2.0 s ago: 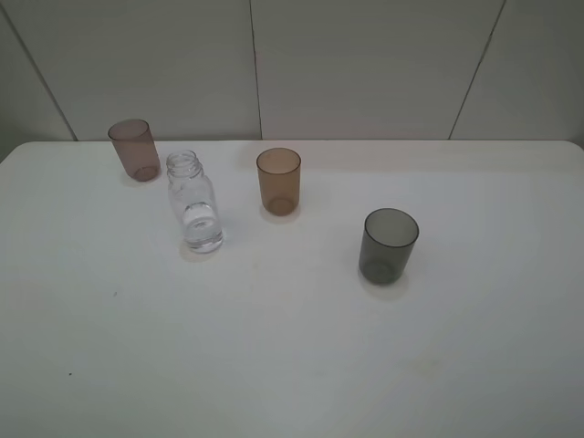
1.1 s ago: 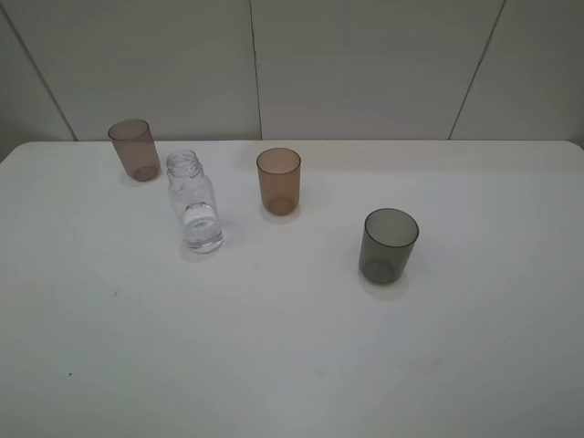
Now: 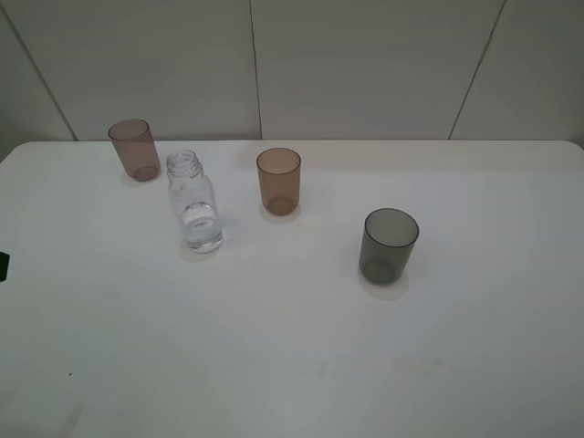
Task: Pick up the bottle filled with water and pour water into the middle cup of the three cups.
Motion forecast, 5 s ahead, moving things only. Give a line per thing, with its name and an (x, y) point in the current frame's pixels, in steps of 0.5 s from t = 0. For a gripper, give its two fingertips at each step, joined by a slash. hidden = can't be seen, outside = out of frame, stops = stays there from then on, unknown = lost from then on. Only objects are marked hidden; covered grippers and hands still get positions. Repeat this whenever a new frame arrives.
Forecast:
black robot gripper: (8, 262)/(0, 245) (66, 221)/(11, 206) (118, 212)/(54, 197) (161, 219)/(102, 205) (188, 228)/(134, 213) (203, 210)/(151, 196) (218, 215)/(168, 200) (230, 211)/(182, 196) (238, 214)/(190, 198) (242, 209)/(196, 194) (241, 204)/(200, 190)

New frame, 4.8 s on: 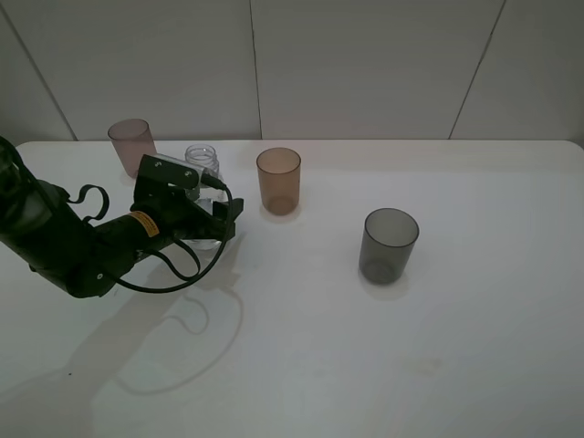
clear plastic bottle: (204, 198) (204, 194) (203, 195) (201, 173) (195, 154) (191, 152) (192, 150) (206, 148) (200, 140) (200, 133) (202, 124)
black robot gripper: (244, 204)/(198, 190) (237, 203)/(202, 191) (237, 203)/(203, 192) (231, 187)/(198, 170) (220, 168)/(192, 142) (208, 160)/(192, 124) (206, 160)/(200, 121) (219, 161)/(218, 122) (211, 156)/(213, 116) (208, 153)/(212, 109) (208, 147)/(214, 99)

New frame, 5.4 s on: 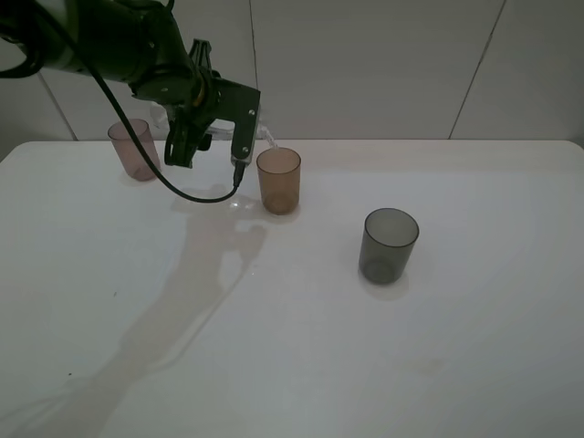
clear plastic bottle: (203, 120) (208, 114) (212, 110) (212, 107) (212, 104) (213, 101) (216, 98) (219, 95) (223, 92) (229, 92) (234, 98)
black robot gripper: (209, 143)/(216, 88) (212, 138)/(224, 74) (215, 135)/(230, 70) (212, 133)/(232, 69) (210, 130)/(233, 68) (208, 128)/(234, 66) (209, 123)/(240, 64) (210, 119)/(246, 62) (212, 116)/(252, 60) (216, 117)/(258, 61) (229, 120)/(255, 70)

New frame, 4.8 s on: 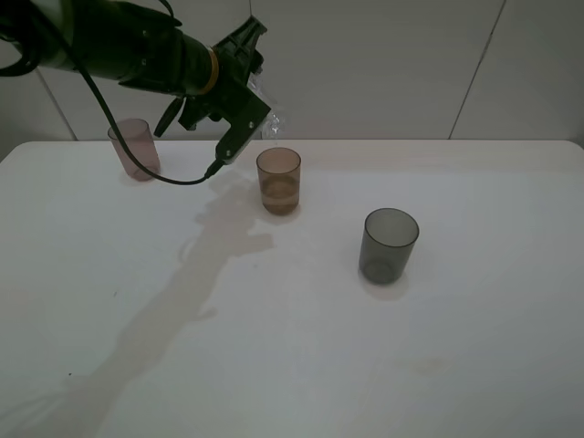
clear plastic bottle: (232, 91) (236, 109) (227, 139) (204, 172) (194, 184) (184, 197) (179, 200) (175, 202) stops
black robot gripper: (218, 117)/(261, 61) (246, 124)/(246, 83) (249, 155)/(227, 125) (232, 189)/(200, 167) (225, 197)/(186, 177) (218, 204)/(171, 188) (216, 200)/(167, 185) (210, 156)/(158, 144) (177, 92)/(120, 81) (113, 75)/(54, 66) (28, 78)/(0, 70)

